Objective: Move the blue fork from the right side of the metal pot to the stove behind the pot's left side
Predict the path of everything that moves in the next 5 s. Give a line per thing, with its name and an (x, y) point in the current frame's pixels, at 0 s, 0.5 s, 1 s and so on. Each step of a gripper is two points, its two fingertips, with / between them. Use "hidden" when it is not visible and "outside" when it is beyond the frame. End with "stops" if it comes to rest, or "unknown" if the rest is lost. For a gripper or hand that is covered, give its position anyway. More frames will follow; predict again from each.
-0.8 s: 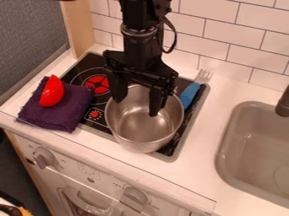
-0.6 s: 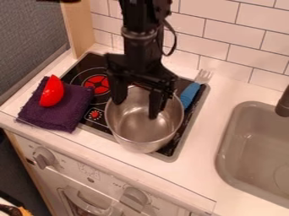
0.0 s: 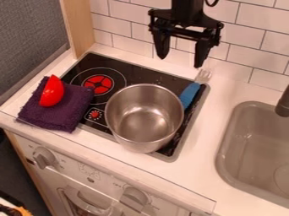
blue-handled fork: (194, 89) (194, 89) (196, 90) (197, 91) (202, 71) (196, 48) (151, 43) (137, 62) (131, 79) (128, 82) (128, 82)
black robot gripper: (162, 59)/(197, 68) (176, 73)/(207, 82) (182, 81)/(206, 88) (187, 89)/(205, 95) (195, 72)/(212, 75) (190, 48)/(207, 49) (146, 43)/(161, 46) (132, 61)/(146, 64) (127, 78)/(140, 83) (118, 78)/(142, 83) (115, 67)/(142, 73)

